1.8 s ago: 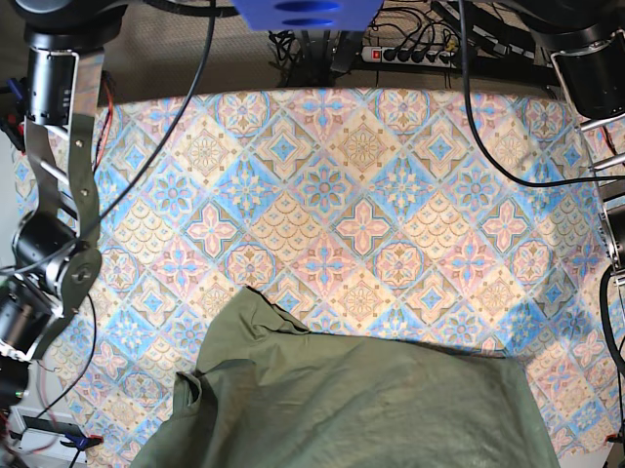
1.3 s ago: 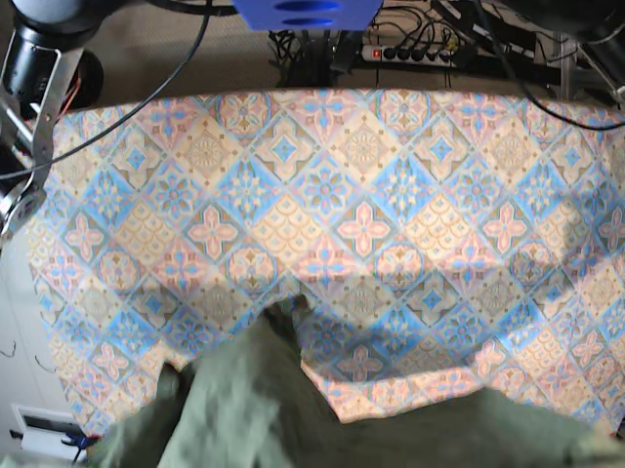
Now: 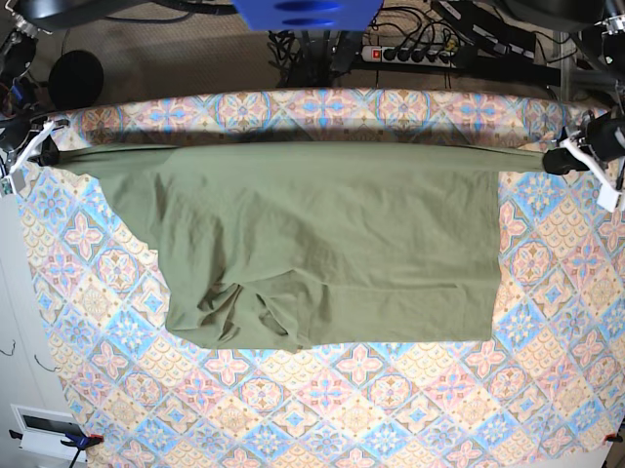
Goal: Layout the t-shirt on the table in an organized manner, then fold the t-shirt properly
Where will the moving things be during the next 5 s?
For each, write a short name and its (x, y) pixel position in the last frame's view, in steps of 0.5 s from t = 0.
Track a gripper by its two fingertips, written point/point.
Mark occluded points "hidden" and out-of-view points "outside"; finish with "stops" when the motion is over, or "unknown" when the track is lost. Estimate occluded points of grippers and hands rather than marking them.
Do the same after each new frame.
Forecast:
green t-shirt: (317, 234) (278, 200) (278, 203) (277, 205) (278, 205) (283, 205) (288, 205) (286, 205) (306, 215) (321, 231) (317, 236)
robot's left gripper: (547, 156)/(546, 156) (529, 123)/(528, 123) (484, 194)/(483, 194) (413, 200)/(412, 201) (435, 261)/(433, 262) (464, 280)/(462, 280) (517, 214)/(499, 223) (476, 226)/(457, 236) (467, 246)/(466, 247) (485, 331)/(484, 332) (465, 343)/(457, 344)
robot's right gripper: (53, 145)/(52, 146) (64, 110)/(63, 110) (66, 143)/(65, 143) (63, 163)/(61, 164) (73, 197)/(72, 197) (82, 237)/(81, 238) (92, 231)/(91, 231) (92, 231)/(91, 231) (86, 218)/(85, 218) (91, 210)/(90, 210) (94, 195)/(93, 195)

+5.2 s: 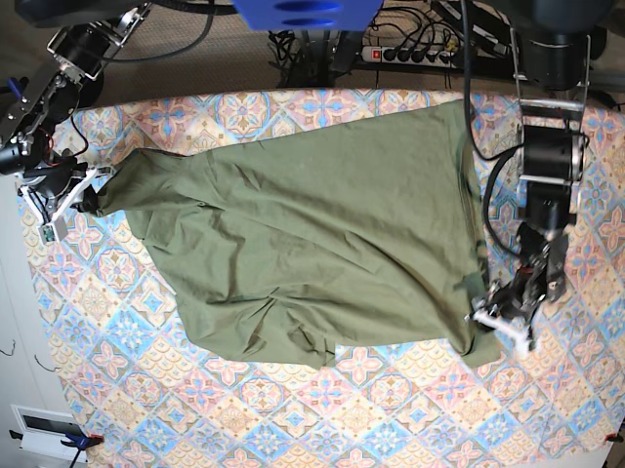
green t-shirt: (317, 237) (317, 237) (317, 237) (317, 238) (323, 246) (341, 236) (332, 219) (312, 205) (305, 191) (309, 202) (311, 215)
robot's left gripper: (497, 311)/(475, 319) (501, 216)/(483, 223) (474, 130)/(455, 135) (440, 117)/(418, 120) (488, 139)/(488, 139) (551, 150)/(550, 151) (537, 120)/(536, 120) (515, 93)/(514, 93) (527, 75)/(526, 75) (534, 131)/(534, 131) (508, 170)/(507, 170)
robot's right gripper: (94, 195)/(93, 195) (94, 195)/(93, 195) (94, 195)/(93, 196) (94, 195)/(93, 195) (93, 197)/(92, 197) (119, 141)/(118, 141) (121, 105)/(120, 105) (79, 72)/(78, 72) (73, 59)/(72, 59) (68, 113)/(67, 113) (68, 160)/(67, 160)

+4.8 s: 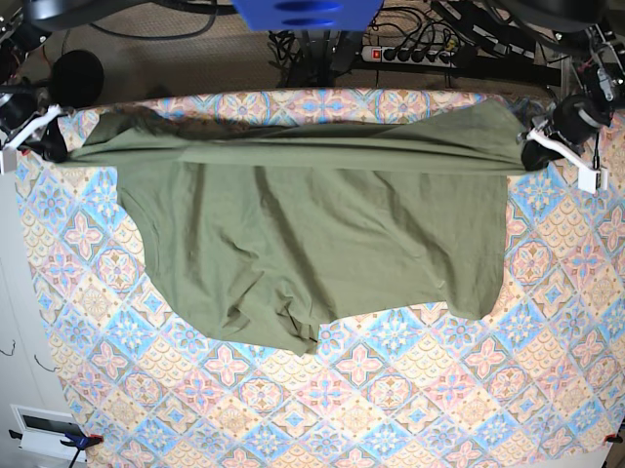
green t-shirt: (311, 214) (311, 216) (312, 218) (314, 220) (314, 220) (314, 220) (317, 220) (320, 220) (339, 216) (351, 209) (353, 208)
robot's left gripper: (524, 160)/(524, 161) (510, 185)/(509, 186) (504, 212)/(503, 212) (504, 197)/(503, 197) (513, 189)/(494, 192) (504, 127)/(481, 134) (472, 151)/(450, 160) (492, 160)/(491, 160) (523, 156)/(522, 156) (534, 138)/(533, 138) (537, 139)/(536, 139)
robot's right gripper: (64, 150)/(63, 150) (84, 168)/(83, 168) (118, 193)/(117, 193) (124, 160)/(123, 160) (120, 160)/(108, 160) (118, 149)/(106, 149) (118, 149)/(106, 149) (127, 132)/(114, 134) (138, 130)/(125, 132) (135, 167)/(121, 170) (146, 167)/(132, 171)

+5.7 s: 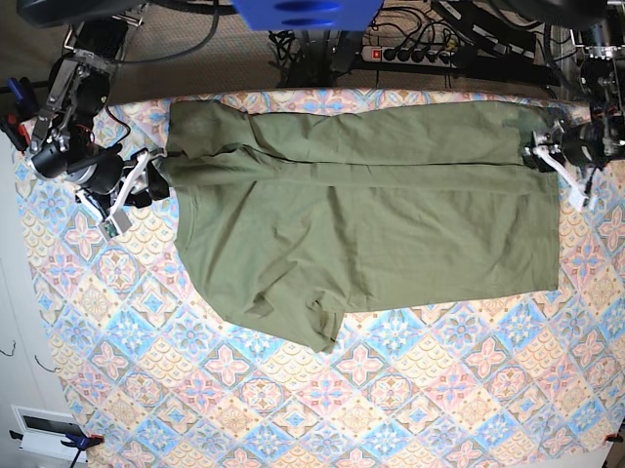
robot's left gripper: (546, 151)/(525, 153) (560, 157)/(533, 164) (565, 214)/(538, 229) (553, 237)/(528, 257) (560, 242)/(536, 263) (553, 253)/(531, 274) (520, 269)/(519, 269) (514, 266)/(513, 267) stops
robot's right gripper: (165, 184)/(150, 190) (162, 239)/(148, 245) (141, 255)/(127, 258) (162, 256)/(147, 262) (167, 256)/(152, 262) (168, 256)/(153, 262) (167, 256)/(152, 262) (203, 284)/(189, 290) (213, 279)/(200, 283) (205, 276)/(192, 281) (213, 275)/(212, 275)

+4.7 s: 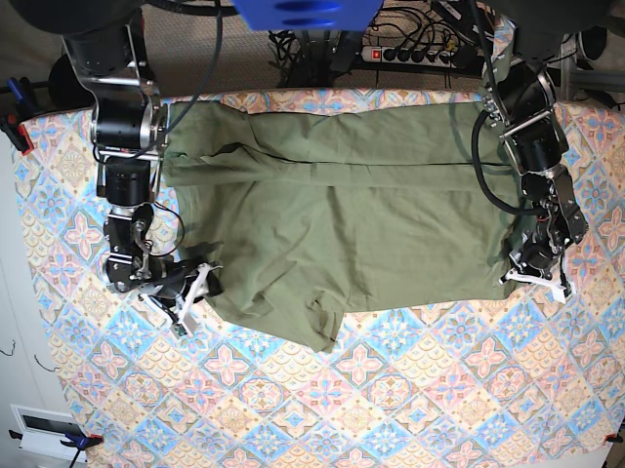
green t-shirt: (346, 208) (342, 210) (327, 216) (320, 223) (317, 217) (308, 204) (298, 190) stops
robot's left gripper: (512, 267)/(511, 267) (511, 267)/(510, 267) (484, 272)/(483, 273) (492, 286)/(491, 287) (515, 259)/(514, 259) (511, 224)/(510, 225) (510, 184)/(509, 184) (493, 167)/(479, 169) (490, 169)/(472, 171) (472, 172)/(452, 178) (519, 183)/(497, 195)
robot's right gripper: (218, 276)/(204, 281) (207, 277)/(206, 277) (165, 283)/(164, 283) (152, 303)/(151, 303) (154, 264)/(153, 264) (133, 240)/(132, 240) (125, 227)/(124, 227) (120, 206)/(110, 209) (110, 241)/(97, 246) (174, 277)/(161, 281) (183, 283)/(161, 293)

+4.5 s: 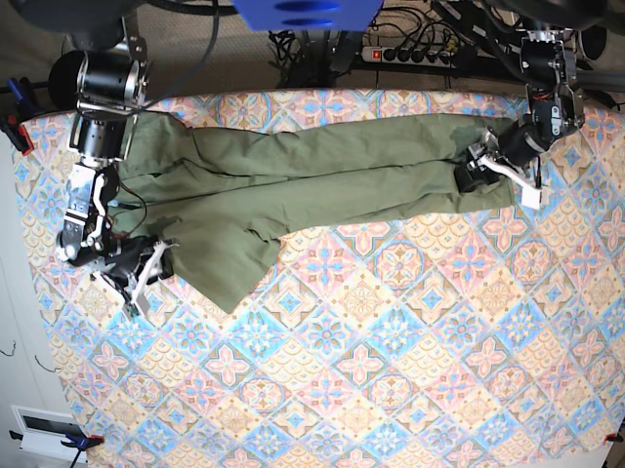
green t-shirt: (296, 187) (296, 187) (296, 187) (296, 187) (297, 187) (302, 181) (307, 175) stops
robot's left gripper: (472, 173)/(454, 179) (515, 183)/(494, 195) (526, 185)/(506, 198) (528, 189)/(509, 203) (529, 196)/(510, 210) (529, 201)/(510, 215) (529, 201)/(510, 215) (519, 187)/(492, 195) (517, 162)/(488, 165) (497, 159)/(469, 163) (469, 155)/(455, 158)
robot's right gripper: (172, 270)/(159, 274) (183, 285)/(161, 295) (189, 276)/(167, 284) (199, 260)/(182, 269) (189, 257)/(188, 258) (153, 236)/(152, 236) (144, 160)/(143, 161) (133, 165)/(121, 171) (116, 184)/(101, 190) (117, 195)/(102, 201) (116, 202)/(100, 208)

